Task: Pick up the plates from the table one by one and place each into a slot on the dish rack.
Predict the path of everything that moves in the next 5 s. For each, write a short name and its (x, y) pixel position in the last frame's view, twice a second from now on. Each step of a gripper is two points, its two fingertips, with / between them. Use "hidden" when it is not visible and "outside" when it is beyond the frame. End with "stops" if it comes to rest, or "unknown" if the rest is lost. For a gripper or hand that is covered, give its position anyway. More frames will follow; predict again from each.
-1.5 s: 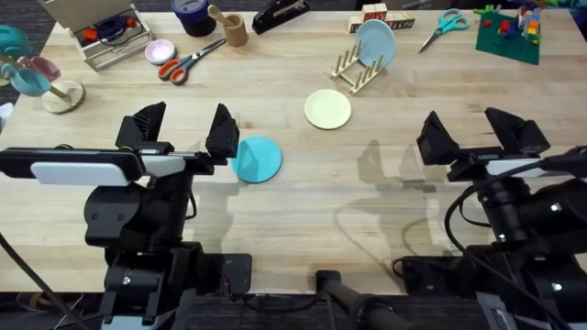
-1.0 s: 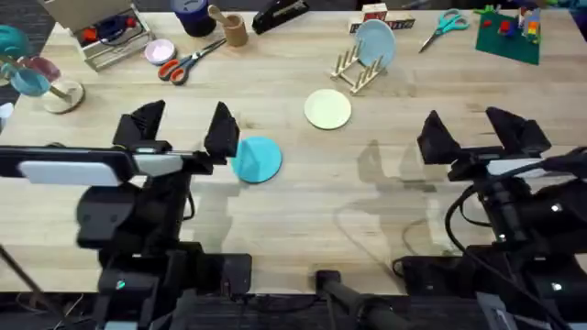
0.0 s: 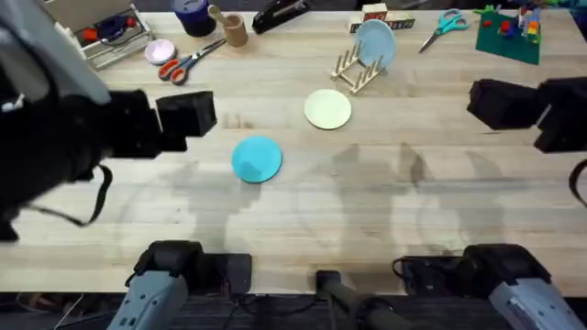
robot's left gripper: (130, 98)/(196, 98) (152, 97)/(210, 96) (186, 96)/(187, 96) (221, 111)/(221, 111) (240, 136)/(240, 136) (238, 149)/(238, 149) (241, 157)/(241, 157) (244, 153)/(244, 153) stops
robot's right gripper: (482, 84)/(549, 82) (464, 87)/(525, 87) (464, 88)/(525, 87) (464, 89)/(524, 88) (464, 89)/(524, 88) (464, 89)/(524, 88) (464, 89)/(524, 88) (464, 89)/(524, 88) (463, 89)/(524, 89) (433, 105)/(477, 118) (367, 128)/(401, 136)

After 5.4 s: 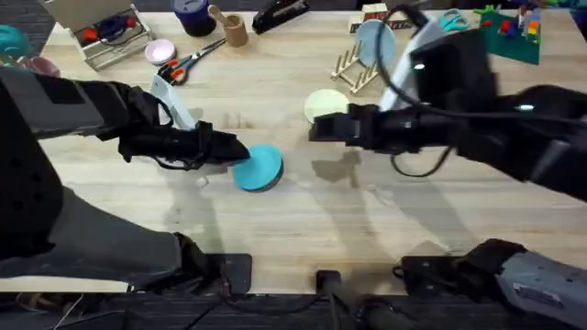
teal plate: (257, 167) (257, 167) (257, 167) (257, 167) (257, 167) (256, 164) (265, 159) (308, 134) (362, 88) (411, 39) (424, 15)
robot's left gripper: (246, 153)/(246, 153) (246, 153)/(246, 153) (246, 153)/(246, 153) (246, 153)/(246, 153) (246, 153)/(246, 153) (245, 152)/(245, 152) (243, 152)/(243, 152) (238, 128)/(238, 128) (249, 121)/(249, 121) (227, 78)/(275, 103) (223, 73)/(275, 99)
robot's right gripper: (315, 136)/(349, 141) (286, 154)/(321, 163) (270, 151)/(306, 169) (255, 151)/(288, 174) (250, 157)/(276, 176) (261, 167)/(261, 167) (263, 165)/(263, 165) (314, 146)/(314, 146) (369, 93)/(369, 93) (426, 29)/(426, 29) outside

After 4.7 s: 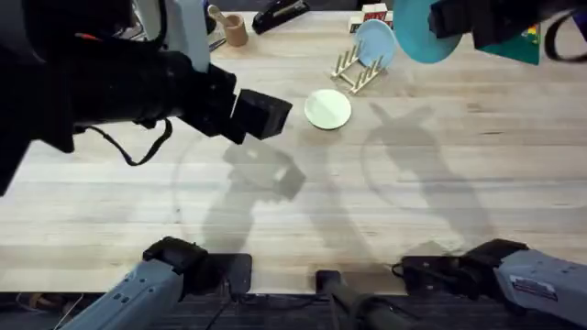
teal plate: (427, 22) (421, 11) (415, 0) (404, 0) (396, 3) (384, 18) (376, 31) (375, 33) (373, 37) (371, 44) (371, 48)
robot's right gripper: (439, 20)/(439, 20) outside outside outside outside (390, 16)/(390, 16) (382, 30)/(382, 30) (381, 31)/(381, 31) (380, 31)/(380, 31) (376, 42)/(376, 42) (375, 43)/(378, 41)

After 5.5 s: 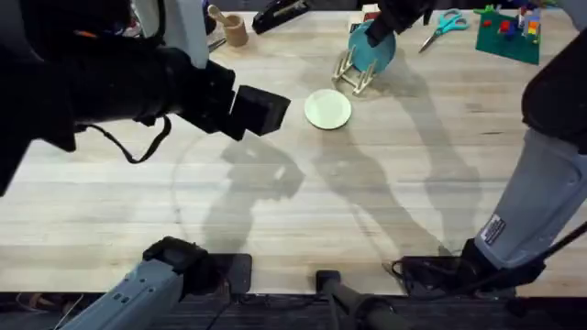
robot's left gripper: (220, 71)/(273, 97) (220, 71)/(273, 97) (220, 71)/(273, 97) (220, 71)/(273, 97) (267, 81)/(268, 82) (311, 85)/(311, 85) (321, 76)/(321, 76) (320, 83)/(320, 83) (325, 90)/(325, 90) (323, 97)/(323, 97) (320, 102)/(320, 102)
robot's right gripper: (374, 42)/(379, 38) outside outside (438, 75)/(493, 53) (437, 108)/(490, 95) (446, 106)/(497, 103) (445, 106)/(495, 103) (445, 106)/(495, 103) (445, 106)/(495, 103) (445, 106)/(495, 103) (443, 110)/(492, 107)

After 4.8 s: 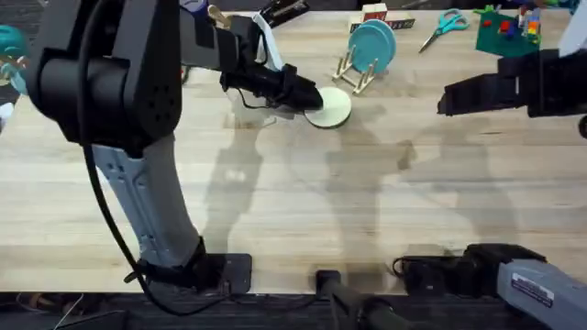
robot's right gripper: (445, 108)/(495, 105) (442, 110)/(491, 107) (429, 114)/(472, 113) (390, 110)/(419, 119) (363, 98)/(387, 112) (341, 98)/(364, 115) (331, 93)/(356, 110) (331, 89)/(354, 108) (333, 97)/(343, 105) (341, 101)/(341, 101) (343, 106)/(343, 107)

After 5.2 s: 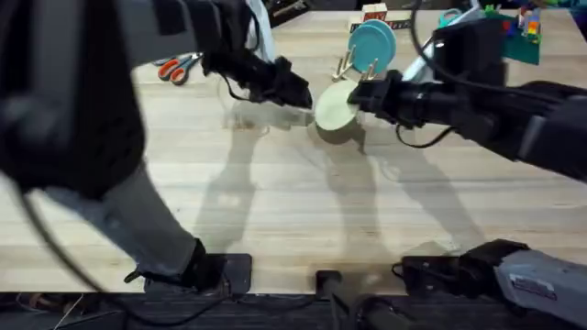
pale yellow plate: (338, 105) (372, 91) (393, 63) (402, 37) (412, 11) (409, 2) (399, 5) (389, 10) (379, 22) (373, 34) (371, 36)
robot's left gripper: (310, 104)/(310, 104) (284, 75)/(284, 75) (256, 60)/(258, 61) (219, 56)/(273, 91) stops
robot's right gripper: (353, 101)/(353, 102) (383, 88)/(383, 88) (425, 43)/(426, 43) (416, 18)/(416, 18) outside outside outside outside (384, 10)/(384, 10) (377, 24)/(377, 24) (377, 22)/(377, 22)

